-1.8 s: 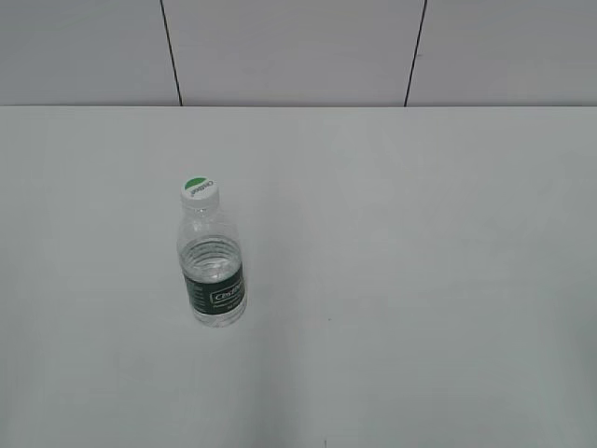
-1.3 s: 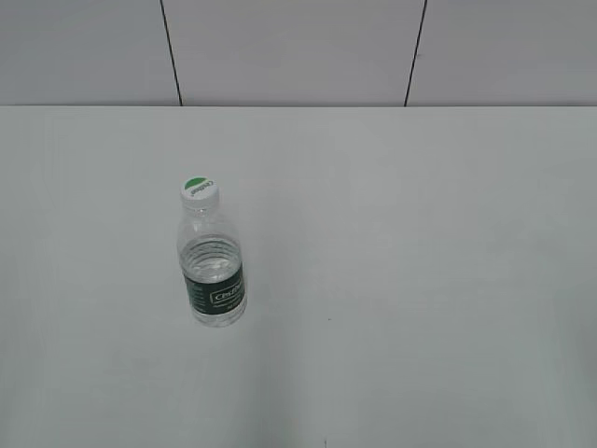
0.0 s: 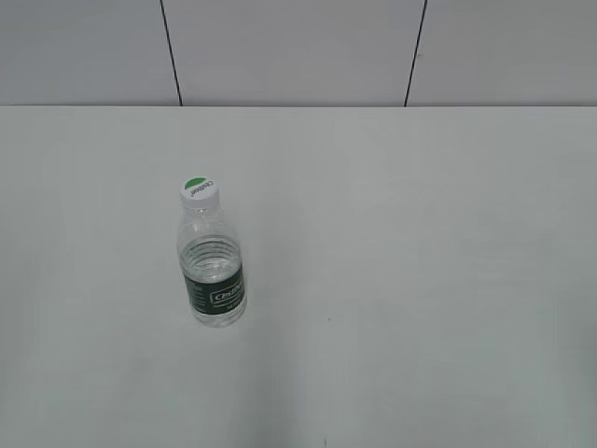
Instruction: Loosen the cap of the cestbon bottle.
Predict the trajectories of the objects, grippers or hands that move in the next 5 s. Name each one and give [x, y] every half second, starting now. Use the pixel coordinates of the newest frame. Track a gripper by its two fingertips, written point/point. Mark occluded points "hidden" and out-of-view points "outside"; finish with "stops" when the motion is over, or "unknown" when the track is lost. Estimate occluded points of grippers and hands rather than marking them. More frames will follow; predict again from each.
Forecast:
robot's left gripper: outside outside outside outside outside/[11, 156] [100, 226]/[125, 244] [139, 259]/[159, 290] [167, 261]/[186, 298] [197, 236]/[216, 275] [206, 244]/[225, 281] [213, 254]/[230, 285]

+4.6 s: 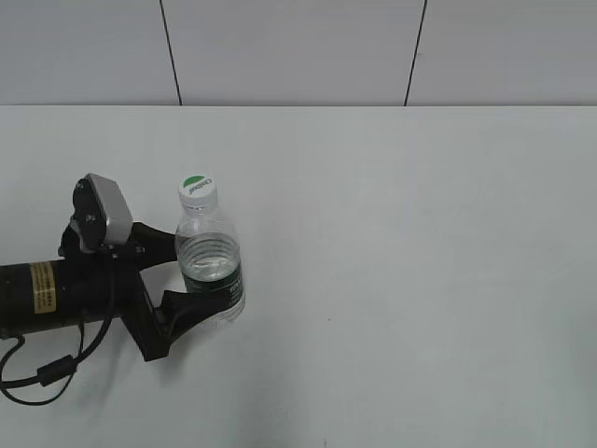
clear Cestbon water bottle: [210, 257] [210, 256] [216, 271] [218, 276] [218, 276] [218, 276] [218, 277] [219, 278] stops
white and green bottle cap: [198, 190] [198, 190] [205, 206] [208, 212] [208, 212] [208, 212] [208, 212] [210, 214] [210, 215] stops
robot's left gripper: [210, 253]/[228, 289] [215, 257]/[228, 283] [223, 273]/[232, 300] [225, 279]/[233, 307] [225, 279]/[233, 307] [225, 279]/[233, 308] [225, 280]/[233, 308] [226, 281]/[234, 310] [226, 282]/[234, 311] [228, 285]/[234, 315] [228, 286]/[234, 316]
robot's right gripper: outside outside outside outside outside outside [557, 177]/[594, 172] [356, 152]/[391, 142] [224, 181]/[261, 167] [187, 199]/[225, 183] [189, 222]/[225, 206]

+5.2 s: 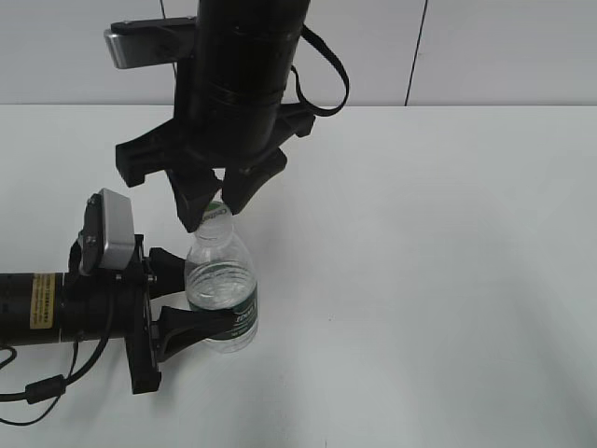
white and green bottle cap: [214, 218] [214, 218] [214, 218] [212, 217] [213, 212] [220, 194] [227, 179] [241, 153] [360, 165] [486, 206] [482, 264]
robot's right gripper: [189, 222]/[225, 207] [190, 223]/[225, 208] [197, 224]/[223, 205] [213, 227]/[209, 199] [223, 223]/[202, 197] [229, 198]/[209, 170] [209, 183]/[229, 159] [215, 166]/[248, 155] [336, 146]/[367, 137] [485, 207]/[516, 201] [459, 266]/[487, 263]

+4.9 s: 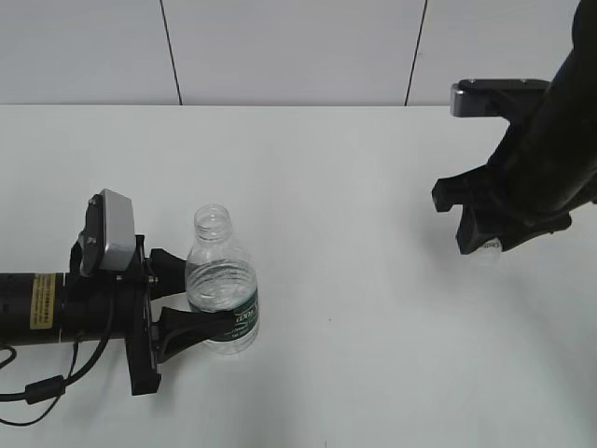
white and green bottle cap: [484, 250] [475, 307] [469, 317] [462, 327] [458, 331] stops
robot's left gripper: [229, 288]/[234, 317] [229, 288]/[234, 317] [229, 288]/[234, 318] [228, 286]/[235, 321] [215, 291]/[223, 334] [165, 270]/[174, 308] [107, 177]/[133, 210] outside/[39, 137] outside outside outside
robot's right gripper: [465, 248]/[494, 244] [456, 311]/[482, 307] [443, 329]/[473, 325] [428, 330]/[480, 323] [428, 313]/[480, 307] [430, 282]/[483, 276] [445, 231]/[498, 218] [459, 177]/[515, 160] [481, 118]/[540, 92] outside outside

